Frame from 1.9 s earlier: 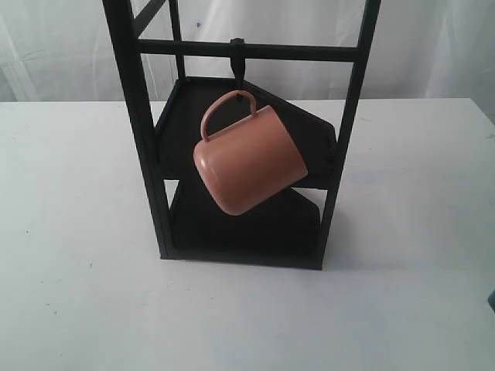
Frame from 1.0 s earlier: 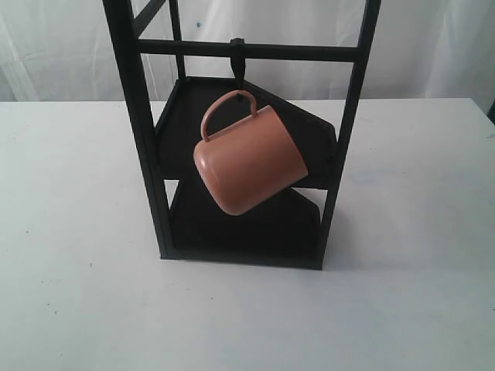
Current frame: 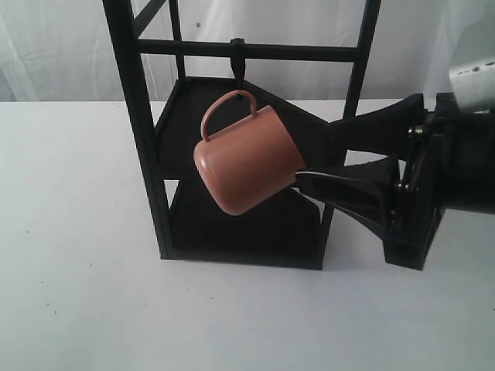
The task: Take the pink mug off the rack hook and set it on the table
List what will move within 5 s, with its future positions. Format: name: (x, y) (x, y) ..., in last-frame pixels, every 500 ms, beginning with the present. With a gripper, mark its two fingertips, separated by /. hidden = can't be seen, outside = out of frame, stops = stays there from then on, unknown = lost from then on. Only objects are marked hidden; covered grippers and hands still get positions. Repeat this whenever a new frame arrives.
pink mug: (249, 157) (249, 157) (238, 159) (242, 158) (242, 154) (238, 149) (227, 145) (226, 263) (352, 274) (384, 275) (366, 288)
robot's right gripper: (299, 185)/(328, 138) (274, 173)/(298, 135) (253, 185)/(273, 148) (234, 204)/(256, 165) (230, 191)/(238, 177) (227, 186)/(230, 181) (217, 180)/(220, 174) (211, 295)/(212, 286) (367, 310)/(369, 304) (383, 298)/(385, 293) (369, 316)/(372, 311)

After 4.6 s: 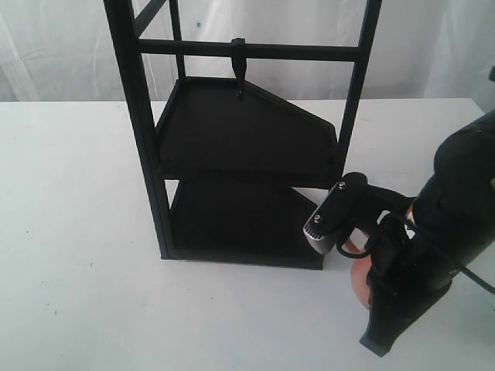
pink mug: (384, 277) (361, 291) (338, 306) (296, 315) (266, 321) (253, 322) (249, 320) (247, 318) stops
robot's right gripper: (382, 305)/(385, 299) (364, 317)/(366, 312) (332, 334)/(335, 328) (296, 361)/(297, 354) (266, 367)/(267, 359) (255, 361)/(256, 354) (249, 360)/(249, 352) (247, 362)/(248, 355) (245, 361)/(246, 352) outside/(246, 333) (252, 324)/(258, 273)

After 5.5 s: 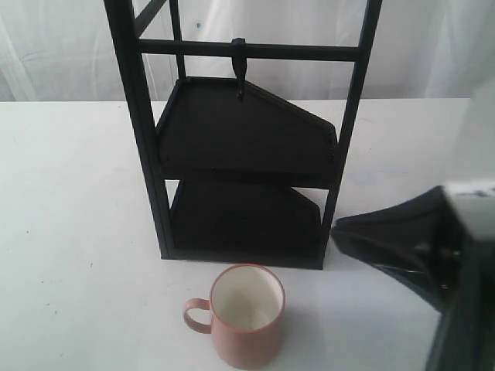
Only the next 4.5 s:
robot's right gripper: (333, 236)/(334, 236) (472, 214)/(472, 214) (493, 210)/(493, 210) outside outside outside stops

